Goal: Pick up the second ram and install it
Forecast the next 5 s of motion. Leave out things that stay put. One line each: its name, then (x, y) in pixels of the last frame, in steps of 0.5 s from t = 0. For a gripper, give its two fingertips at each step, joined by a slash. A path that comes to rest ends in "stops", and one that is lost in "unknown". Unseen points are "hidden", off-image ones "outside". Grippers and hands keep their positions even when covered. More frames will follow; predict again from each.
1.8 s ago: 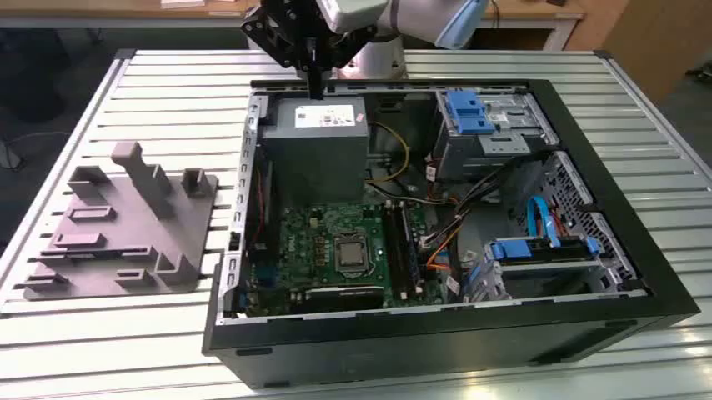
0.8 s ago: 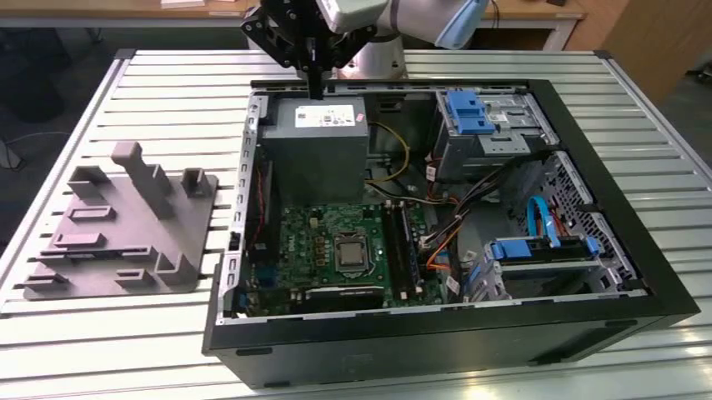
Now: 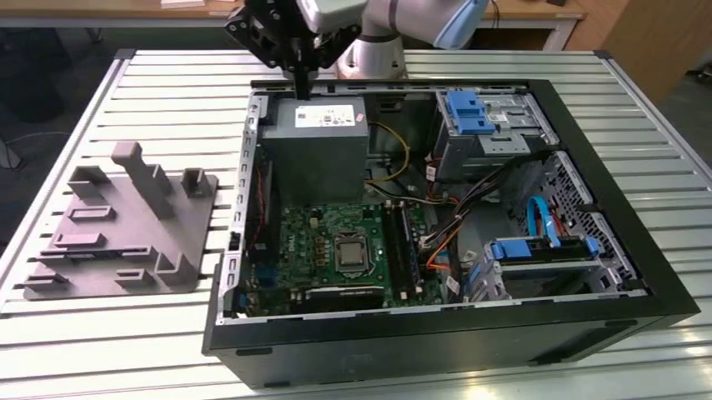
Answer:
gripper: (307, 99)/(307, 99) (287, 100)/(287, 100) (267, 101)/(267, 101) (247, 102)/(246, 102) (227, 103)/(226, 103) (209, 104)/(209, 104) (193, 105)/(193, 105) (177, 106)/(177, 106) (166, 107)/(166, 107) (157, 108)/(157, 108) (150, 109)/(149, 109)

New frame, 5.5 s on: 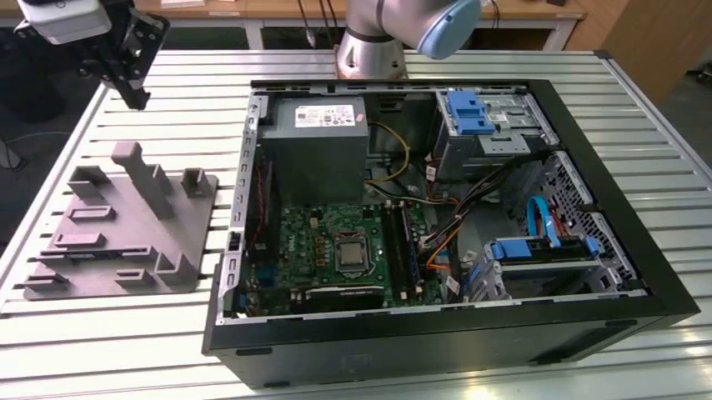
gripper: (144, 111)/(144, 111) (139, 117)/(139, 117) (137, 128)/(137, 128) (139, 139)/(139, 139) (142, 148)/(142, 148) (145, 154)/(145, 154) (147, 159)/(147, 159) (150, 164)/(150, 164) (152, 169)/(152, 169) (155, 173)/(154, 173) (157, 177)/(156, 177)

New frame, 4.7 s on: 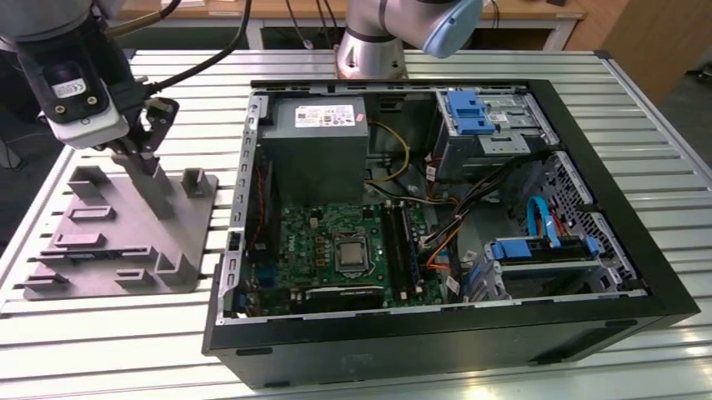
gripper: (155, 175)/(155, 175) (157, 179)/(157, 179) (159, 183)/(159, 183) (161, 186)/(161, 186) (164, 190)/(163, 190) (165, 195)/(165, 195) (166, 202)/(166, 202) (162, 211)/(161, 211) (145, 215)/(145, 215) (129, 219)/(129, 219) (114, 225)/(114, 225)

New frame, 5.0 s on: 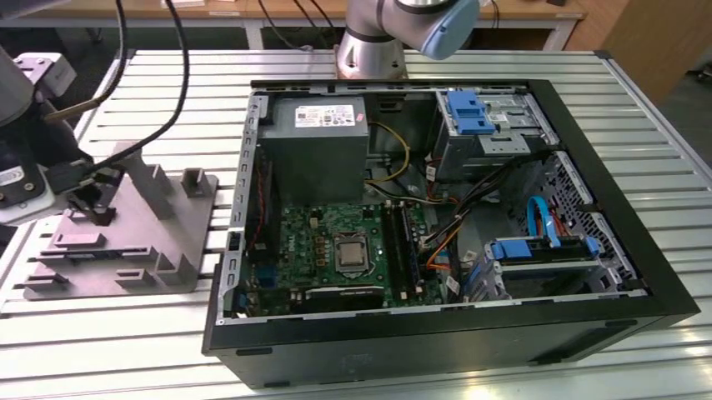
gripper: (114, 225)/(114, 225) (100, 230)/(99, 230) (92, 236)/(92, 236) (95, 240)/(95, 240) (97, 242)/(96, 242) (97, 242)/(96, 242) (97, 242)/(96, 242) (96, 244)/(96, 244) stops

